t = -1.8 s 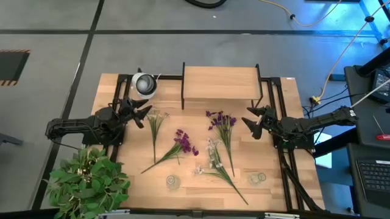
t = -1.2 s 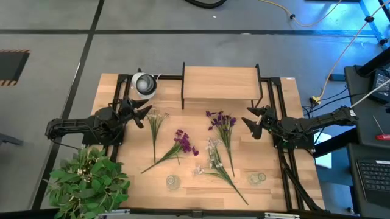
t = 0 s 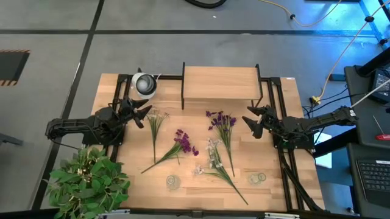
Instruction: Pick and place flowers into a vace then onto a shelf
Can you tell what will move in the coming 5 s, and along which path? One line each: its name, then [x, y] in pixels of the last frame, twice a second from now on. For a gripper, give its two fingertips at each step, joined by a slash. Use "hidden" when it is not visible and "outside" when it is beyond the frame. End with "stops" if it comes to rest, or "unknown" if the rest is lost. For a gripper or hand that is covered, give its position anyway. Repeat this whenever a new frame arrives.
robot's right gripper: [242, 117]/[247, 108] [244, 114]/[248, 106] [245, 113]/[247, 107] [245, 112]/[247, 108] [249, 106]/[251, 103] [239, 108]/[246, 103] [226, 142]/[238, 138] [224, 155]/[236, 150] [225, 157]/[234, 152] [226, 156]/[233, 153] [228, 155]/[232, 154]

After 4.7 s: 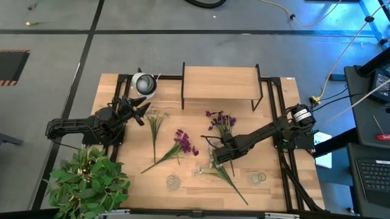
dark purple flower bunch: [224, 131] [223, 131] [219, 115] [230, 114] [263, 134] [277, 151] [276, 160] [273, 159] [267, 158] [260, 158] [255, 157]
robot's right gripper: [227, 156]/[232, 154] [229, 155]/[231, 154] [223, 151]/[223, 150] [234, 134]/[234, 134] [258, 158]/[258, 157] [274, 174]/[274, 174] [269, 174]/[268, 173] [267, 172]/[267, 171] [266, 173]/[266, 173] [261, 171]/[261, 170] [260, 172]/[260, 171]

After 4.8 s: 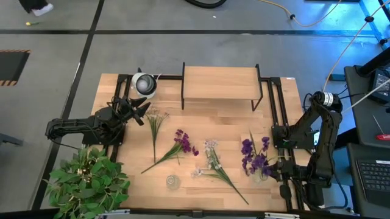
dark purple flower bunch: [257, 158] [252, 157] [249, 155] [248, 147] [248, 146] [249, 145] stops
clear glass vase: [258, 176] [254, 171] [251, 167] [249, 165] stops
robot's right gripper: [260, 171]/[260, 171] [260, 173]/[260, 173] [255, 166]/[255, 166] [250, 160]/[250, 159] [250, 162]/[250, 159] [252, 165]/[253, 159] [262, 172]/[263, 166] [263, 177]/[264, 170] [265, 186]/[266, 172] [266, 196]/[266, 183] [258, 190]/[261, 179]

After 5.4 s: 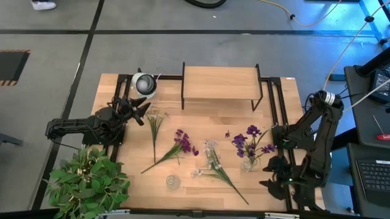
white flower bunch with large blossoms: [217, 167] [217, 167] [217, 167] [217, 167] [216, 167] [216, 167] [216, 167] [216, 167] [216, 164] [216, 159] [214, 131]
robot's right gripper: [260, 183]/[264, 171] [263, 184]/[267, 172] [249, 197]/[252, 184] [238, 203]/[240, 190] [237, 200]/[240, 193] [233, 195]/[236, 187] [230, 191]/[234, 184] [230, 190]/[233, 184] [231, 186]/[232, 186] [234, 177]/[234, 177] [232, 159]/[232, 159]

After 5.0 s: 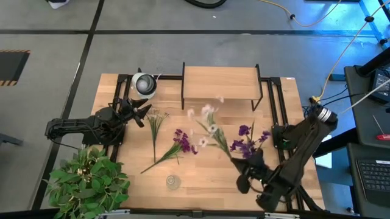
white flower bunch with large blossoms: [214, 131] [244, 127] [243, 138] [252, 123] [264, 110] [263, 101] [277, 121] [311, 160] [332, 186] [301, 156] [289, 146]
robot's right gripper: [232, 159]/[232, 159] [255, 153]/[255, 153] [260, 155]/[260, 155] [272, 144]/[272, 144] [281, 126]/[281, 126] [282, 116]/[282, 116] [298, 130]/[298, 130] [327, 149]/[327, 149] [316, 172]/[316, 172] [288, 157]/[288, 157] [273, 142]/[273, 142]

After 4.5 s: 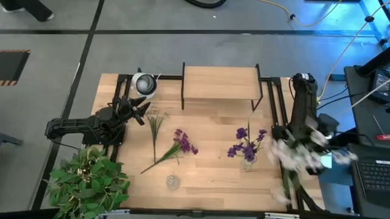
white flower bunch with large blossoms: [301, 156] [289, 146] [278, 136] [265, 125] [252, 117] [262, 137] [288, 149] [266, 144] [261, 148] [252, 151] [245, 152]
robot's right gripper: [288, 157]/[288, 157] [273, 142]/[273, 142] [267, 141]/[267, 141] [263, 139]/[263, 139] [257, 135]/[257, 135] [259, 144]/[259, 144] [273, 157]/[273, 157] [263, 151]/[263, 151] [260, 153]/[260, 153] [257, 157]/[257, 157] [252, 159]/[252, 159]

